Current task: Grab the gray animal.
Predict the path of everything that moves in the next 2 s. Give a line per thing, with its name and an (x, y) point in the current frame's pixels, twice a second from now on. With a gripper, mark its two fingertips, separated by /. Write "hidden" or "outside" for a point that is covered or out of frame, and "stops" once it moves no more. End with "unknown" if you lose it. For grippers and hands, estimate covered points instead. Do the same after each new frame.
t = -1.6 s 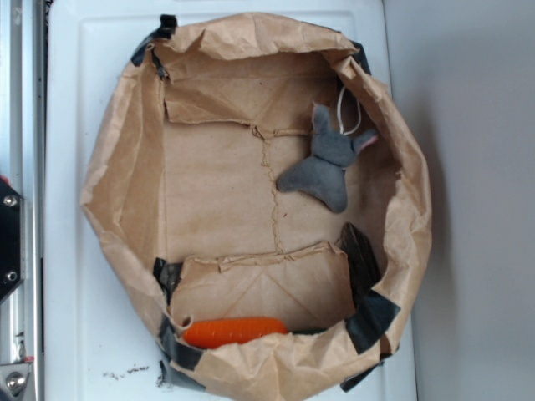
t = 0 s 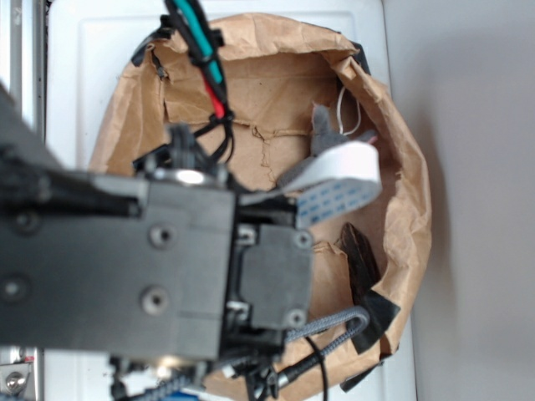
black robot gripper: (192, 205)/(251, 330) (227, 174)/(283, 272) (267, 147)/(328, 226) (288, 147)/(342, 197) (311, 155)/(339, 178)

